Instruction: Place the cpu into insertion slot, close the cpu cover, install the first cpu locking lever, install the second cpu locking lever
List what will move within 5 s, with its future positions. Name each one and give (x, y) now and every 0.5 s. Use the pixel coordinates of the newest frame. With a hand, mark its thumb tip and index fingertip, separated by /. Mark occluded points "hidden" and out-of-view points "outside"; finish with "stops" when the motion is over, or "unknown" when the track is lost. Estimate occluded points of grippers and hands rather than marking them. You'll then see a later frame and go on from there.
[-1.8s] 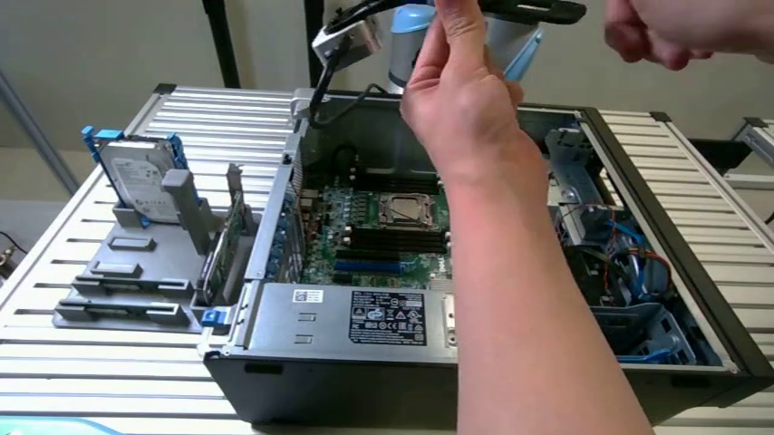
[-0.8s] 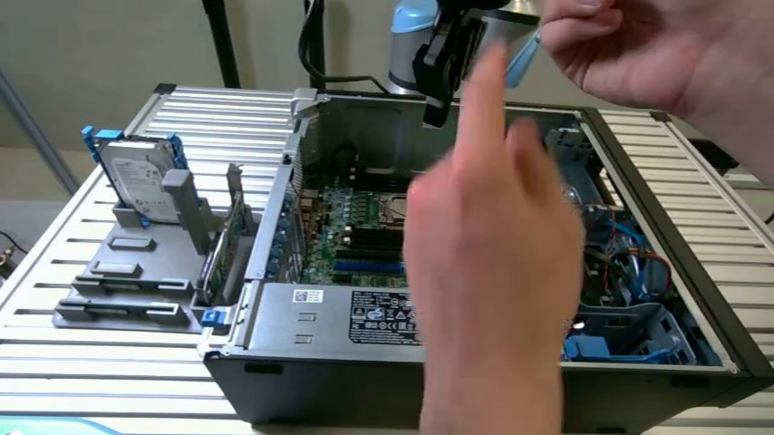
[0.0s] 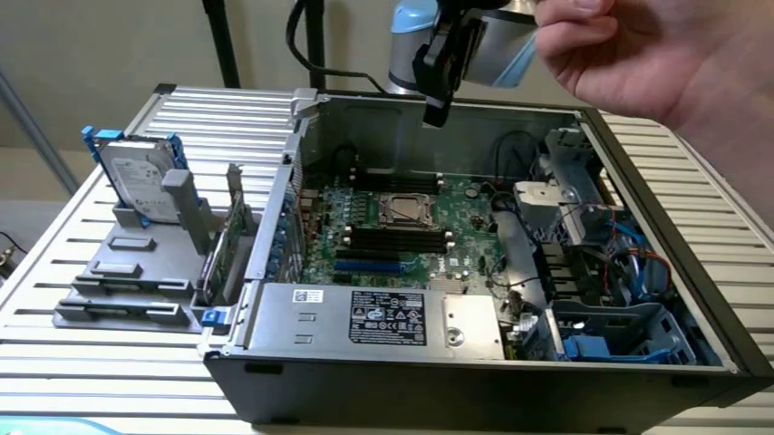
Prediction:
hand on the left: outside outside outside (414, 0)/(405, 0) (422, 0)/(411, 0) (432, 0)/(419, 0) (435, 26)/(420, 25) (429, 91)/(410, 89) (422, 156)/(401, 153) (416, 221)/(392, 216) (431, 160)/(406, 156)
hand on the right: (537, 10)/(559, 0) (536, 7)/(556, 0) (535, 4)/(554, 0) (535, 1)/(552, 0) (513, 1)/(522, 0) (486, 2)/(484, 0) (478, 2)/(474, 0) (501, 2)/(503, 0) (524, 2)/(532, 0) (547, 2)/(561, 0) (573, 2)/(589, 0)
second person's left hand with watch: outside outside outside (0, 0)/(63, 42) (0, 0)/(52, 44) (0, 0)/(39, 47) (0, 0)/(31, 48) outside outside outside outside
second person's right hand: outside outside outside outside outside outside outside outside outside (363, 0)/(387, 0) (280, 73)/(339, 56)

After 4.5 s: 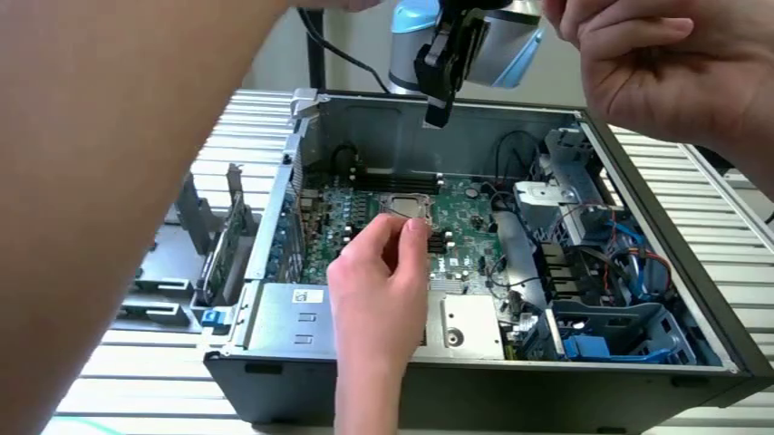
smartphone in clear case: hidden hidden hidden hidden hidden hidden hidden hidden (27, 66) (27, 48) (24, 41)
hand on the left: (416, 221)/(392, 216) (431, 160)/(406, 156) (446, 98)/(419, 96) (460, 37)/(433, 36) (460, 24)/(433, 24) (439, 85)/(411, 82) (417, 146)/(390, 141) (395, 207)/(368, 200) (386, 248)/(360, 239) (386, 249)/(363, 242) (477, 120)/(444, 91)
hand on the right: (547, 2)/(561, 0) (573, 2)/(589, 0) (599, 1)/(618, 0) (625, 0)/(646, 0) (635, 0)/(656, 0) (621, 0)/(641, 0) (608, 0)/(625, 0) (594, 0)/(609, 0) (580, 0)/(597, 0) (580, 0)/(597, 0) (590, 0)/(606, 0)
second person's right hand: (363, 0)/(387, 0) (280, 73)/(339, 56) (196, 146)/(292, 111) (113, 220)/(244, 167) (99, 237)/(238, 181) (189, 171)/(296, 130) (279, 105)/(353, 80) (369, 40)/(411, 30) (426, 0)/(387, 0) (457, 0)/(417, 0) (448, 0)/(410, 0)

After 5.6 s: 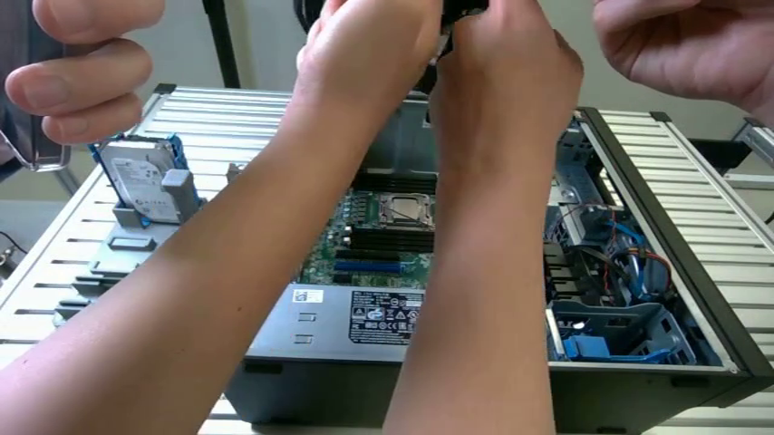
smartphone in clear case: (22, 42) (34, 48) (74, 51) (133, 51) (131, 38) (129, 25) (127, 13) (122, 7) (101, 30) (80, 53) (59, 75)
hand on the left: (538, 12)/(502, 0) (518, 3)/(487, 0) (465, 97)/(437, 95) (389, 257)/(364, 253) (433, 211)/(403, 186) (477, 165)/(441, 120) (521, 119)/(480, 53) (550, 87)/(505, 8) (520, 113)/(477, 51) (489, 140)/(449, 93) (459, 166)/(421, 135)
hand on the right: (595, 0)/(612, 0) (597, 0)/(614, 0) (589, 0)/(606, 0) (576, 0)/(593, 0) (583, 0)/(600, 0) (591, 0)/(608, 0) (599, 0)/(615, 0) (600, 1)/(611, 1) (576, 7)/(561, 4) (553, 12)/(510, 7) (529, 18)/(460, 11)
second person's left hand with watch: (0, 0)/(54, 0) (0, 0)/(80, 0) (23, 0)/(135, 0) (60, 0)/(208, 0) (59, 0)/(199, 0) (57, 0)/(191, 0) (56, 0)/(182, 0) (52, 0)/(172, 1) (40, 0)/(157, 5) (27, 0)/(141, 9) (15, 0)/(125, 13)
second person's right hand: (426, 0)/(393, 0) (412, 3)/(370, 33) outside outside outside outside outside (426, 48)/(399, 0) outside outside outside

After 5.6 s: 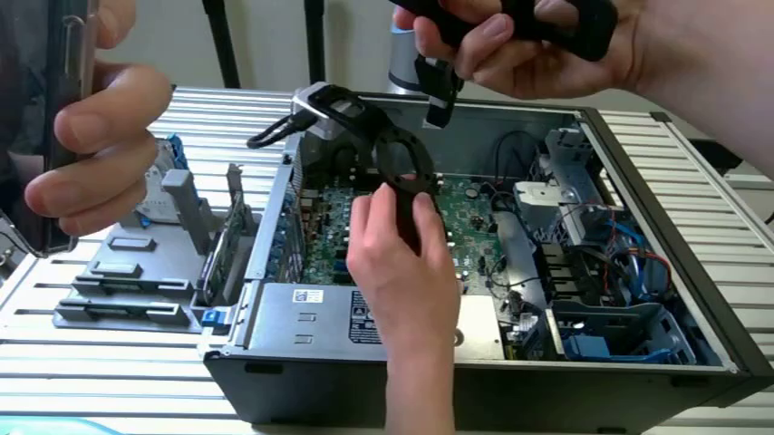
black bracket with silver camera: (373, 147) (379, 141) (391, 139) (404, 166) (408, 171) (411, 156) (412, 85) (413, 14) (414, 0) stops
black slotted bracket: (508, 17) (507, 150) (505, 256) hidden hidden hidden hidden hidden hidden hidden hidden
smartphone in clear case: (34, 103) (54, 132) (70, 155) hidden hidden (158, 50) (175, 59) (192, 68) (193, 71) (187, 73) (186, 73)
hand on the left: (422, 197)/(387, 186) (423, 208)/(399, 191) (424, 199)/(419, 181) (427, 178)/(440, 169) (436, 184)/(447, 175) (447, 169)/(457, 162) (456, 92)/(470, 88) (465, 15)/(484, 15) (461, 0)/(478, 0) (455, 0)/(473, 0) (449, 0)/(470, 0)
hand on the right: (501, 24)/(399, 14) (509, 122)/(439, 121) (524, 141)/(501, 142) (543, 22)/(568, 20) (541, 28)/(570, 28) (541, 33)/(569, 36) (562, 28)/(570, 44) (584, 23)/(571, 53) (543, 25)/(524, 0) (554, 0)/(517, 0) (562, 0)/(522, 0)
second person's left hand with watch: (0, 0)/(106, 18) (31, 28)/(108, 95) (56, 51)/(109, 157) (0, 0)/(66, 6) (42, 0)/(142, 3) (87, 0)/(222, 0) (97, 0)/(247, 0) (107, 0)/(271, 0) stops

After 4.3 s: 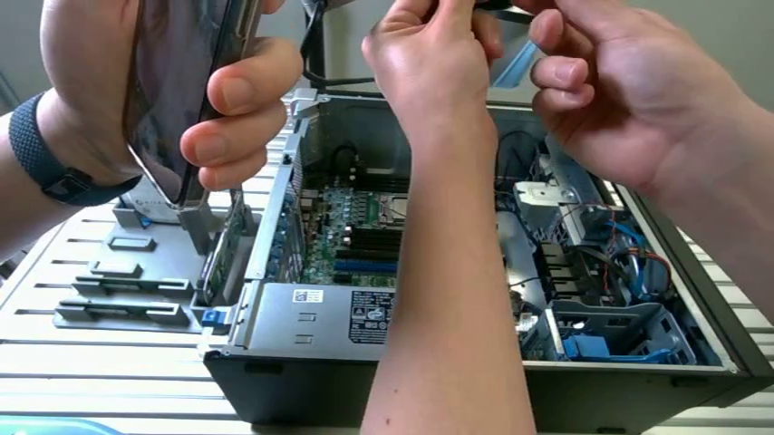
black bracket with silver camera: (414, 0) (414, 0) (407, 20) (390, 71) (373, 122) (357, 173) (352, 163) (349, 155) (355, 155) (360, 162) (365, 170)
smartphone in clear case: (187, 73) (187, 73) (187, 78) (190, 92) (193, 107) (196, 121) hidden hidden (82, 139) (163, 109) (245, 79)
hand on the left: (457, 0)/(474, 0) (451, 0)/(471, 0) (435, 20)/(457, 21) (406, 72)/(428, 74) (376, 123)/(398, 127) (346, 174)/(369, 180) (382, 163)/(380, 167) (408, 154)/(392, 160) (394, 156)/(406, 174) (392, 161)/(409, 179) (393, 167)/(409, 182)
hand on the right: (551, 0)/(515, 0) (559, 0)/(520, 0) (561, 3)/(527, 4) (554, 12)/(539, 13) (547, 20)/(551, 22) (541, 29)/(564, 31) (511, 93)/(545, 78) (485, 164)/(524, 135) (472, 259)/(492, 232) (461, 251)/(480, 235) (453, 224)/(474, 219)
second person's left hand with watch: (103, 0)/(269, 2) (103, 0)/(269, 2) (106, 0)/(267, 13) (115, 0)/(262, 40) (124, 0)/(257, 67) (133, 0)/(252, 94) (59, 64)/(127, 122) (4, 100)/(41, 144) (23, 27)/(114, 140) (83, 6)/(220, 91) (140, 0)/(313, 42)

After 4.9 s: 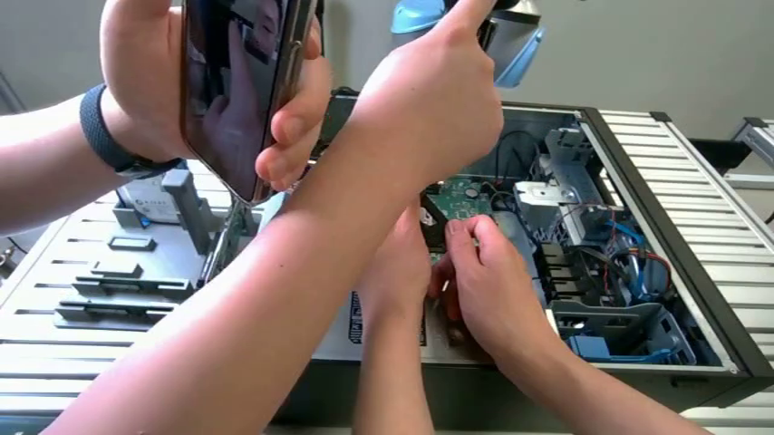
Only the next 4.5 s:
black bracket with silver camera: (365, 169) (366, 173) (367, 177) (368, 181) (386, 91) (400, 30) (376, 181) (412, 55) (423, 3) (418, 0)
smartphone in clear case: (244, 80) (247, 78) (249, 77) (251, 75) (163, 53) (70, 33) (44, 48) hidden hidden (19, 18)
hand on the left: (393, 167)/(409, 181) (393, 168)/(409, 183) (393, 170)/(409, 184) (393, 171)/(409, 186) (376, 170)/(406, 182) (362, 169)/(400, 178) (377, 167)/(385, 179) outside outside outside
hand on the right: (453, 224)/(474, 219) (453, 224)/(474, 219) (453, 224)/(474, 219) (453, 224)/(474, 219) (496, 114)/(510, 109) (540, 4)/(549, 0) (542, 0)/(561, 0) (493, 3)/(461, 2) (487, 3)/(447, 2) (508, 0)/(491, 0)
second person's left hand with watch: (139, 0)/(312, 43) (143, 0)/(315, 36) (147, 0)/(319, 28) (150, 0)/(322, 21) (82, 0)/(225, 10) (10, 0)/(122, 0) (0, 0)/(97, 0) outside outside (0, 0)/(48, 0)
second person's right hand: (481, 54)/(486, 0) (496, 37)/(480, 0) (510, 20)/(474, 0) (524, 3)/(468, 0) outside outside outside outside outside outside

